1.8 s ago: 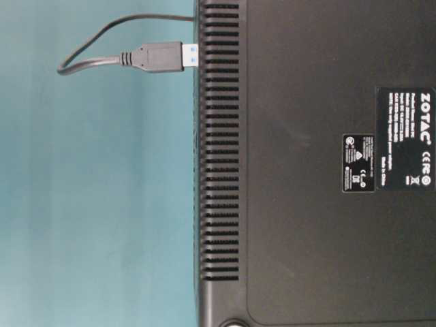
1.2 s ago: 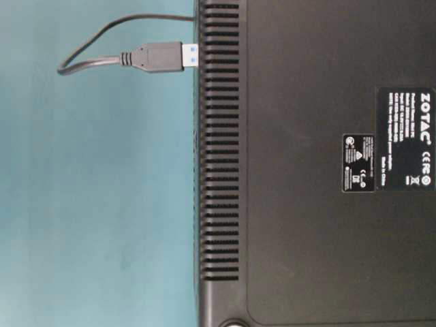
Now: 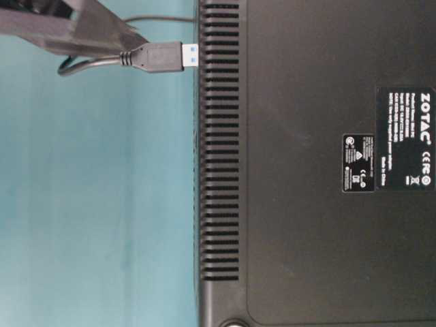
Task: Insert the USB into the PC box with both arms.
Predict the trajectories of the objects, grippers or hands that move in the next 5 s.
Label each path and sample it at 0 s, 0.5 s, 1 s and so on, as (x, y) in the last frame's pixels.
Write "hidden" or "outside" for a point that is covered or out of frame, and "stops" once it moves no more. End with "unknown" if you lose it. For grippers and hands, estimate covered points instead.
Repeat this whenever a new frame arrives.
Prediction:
black USB plug with cable: (162, 57) (162, 58) (159, 62) (143, 73) (130, 95) (144, 128) (154, 144) (157, 146) (157, 145) (157, 143) (157, 141)
robot's right gripper: (101, 32) (112, 56) (112, 57) (101, 57) (79, 83) (84, 127) (113, 129) (123, 125) (132, 127) (133, 122) (134, 122)

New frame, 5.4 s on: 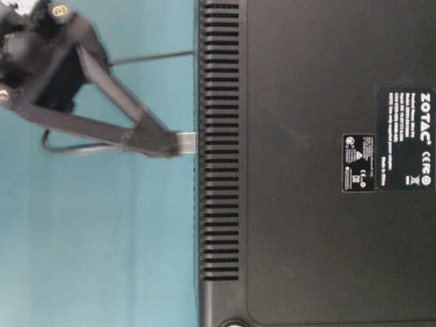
robot's right gripper: (137, 125) (145, 127) (148, 128) (156, 117) (135, 126) (125, 134) stops

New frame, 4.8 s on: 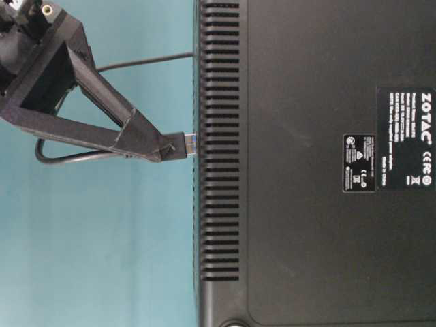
black USB plug with cable: (168, 147) (168, 144) (168, 144) (168, 144) (166, 148) (163, 149) (153, 146) (148, 140) (154, 146) (157, 153) (163, 150)
robot's right gripper: (121, 134) (129, 126) (127, 125) (116, 128) (69, 130) (88, 143) (71, 141) (82, 131) (86, 141) (102, 142) (113, 136)

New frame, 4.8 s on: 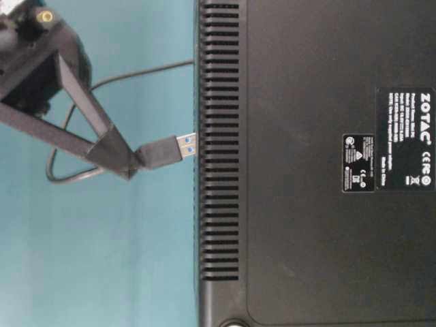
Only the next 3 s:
black USB plug with cable: (161, 152) (165, 148) (169, 144) (171, 146) (172, 145) (175, 145) (175, 144)
robot's right gripper: (110, 140) (114, 132) (121, 120) (133, 126) (131, 122) (142, 120) (145, 121)

